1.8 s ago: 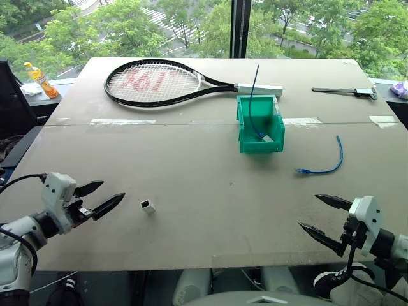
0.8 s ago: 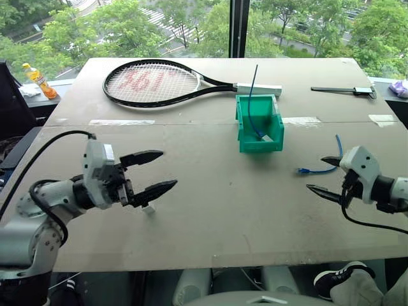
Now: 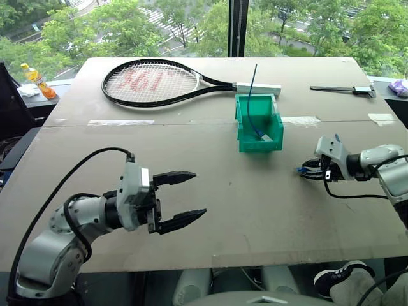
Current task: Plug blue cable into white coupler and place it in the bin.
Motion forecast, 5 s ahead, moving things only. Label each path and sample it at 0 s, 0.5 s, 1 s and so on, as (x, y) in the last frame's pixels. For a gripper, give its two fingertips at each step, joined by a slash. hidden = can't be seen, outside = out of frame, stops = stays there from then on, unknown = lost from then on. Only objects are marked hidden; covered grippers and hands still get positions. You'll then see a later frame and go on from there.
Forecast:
blue ethernet cable: (327, 161) (303, 169) (278, 177) (275, 177) (287, 166) (303, 146) (313, 134) (311, 132) (302, 135) (297, 138) (296, 138)
left gripper: (197, 175)/(207, 210) (200, 175)/(210, 208) (204, 176)/(212, 207) (232, 173)/(235, 200) (251, 168)/(253, 182) (265, 156)/(266, 161) (268, 148)/(268, 154) (243, 135)/(249, 153) (170, 156)/(182, 179) (135, 184)/(149, 205) (144, 196)/(154, 215)
right gripper: (302, 165)/(299, 175) (279, 168)/(277, 188) (257, 170)/(254, 201) (296, 187)/(279, 218) (296, 192)/(274, 213) (282, 171)/(267, 178) (273, 146)/(268, 148) (272, 143)/(268, 145) (269, 149)/(266, 152) (267, 156)/(264, 159) (266, 159)/(263, 162)

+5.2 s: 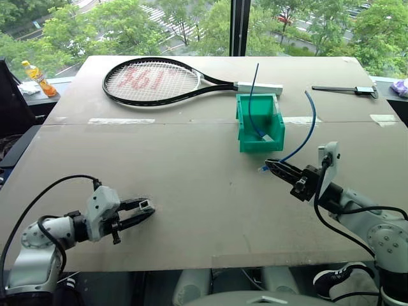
blue ethernet cable: (296, 137) (297, 131) (286, 116) (247, 122) (228, 135) (218, 143) (222, 142) (224, 143) (211, 154) (201, 164) (202, 158)
small white coupler: (147, 207) (173, 196) (219, 182) (238, 176) stops
left gripper: (149, 200)/(156, 210) (174, 192)/(181, 200) (220, 178)/(225, 188) (240, 173)/(244, 183) stops
right gripper: (267, 159)/(265, 162) (269, 156)/(267, 159) (265, 151)/(262, 155) (245, 158)/(244, 163) (236, 165)/(235, 170) (234, 167)/(234, 172) (236, 166)/(237, 171) (237, 166)/(238, 171) (234, 168)/(236, 173) (230, 171)/(232, 177) (229, 170)/(229, 177)

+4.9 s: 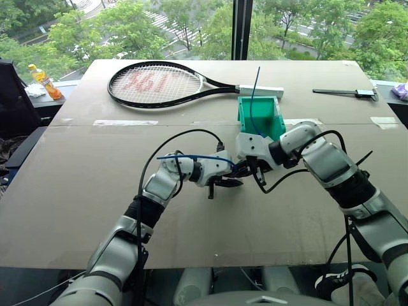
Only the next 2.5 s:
blue ethernet cable: (201, 159) (204, 154) (200, 127) (217, 75) (261, 99) (274, 108)
small white coupler: (238, 178) (236, 177) (235, 154) (251, 111) (249, 123) (248, 128)
left gripper: (240, 174)/(244, 184) (238, 174)/(242, 184) (238, 153)/(242, 160) (256, 111)/(260, 116) (263, 104)/(266, 109) (218, 125)/(230, 140)
right gripper: (229, 171)/(230, 177) (228, 166)/(227, 177) (265, 152)/(250, 172) (317, 149)/(289, 167) (330, 149)/(298, 166) (327, 149)/(299, 168)

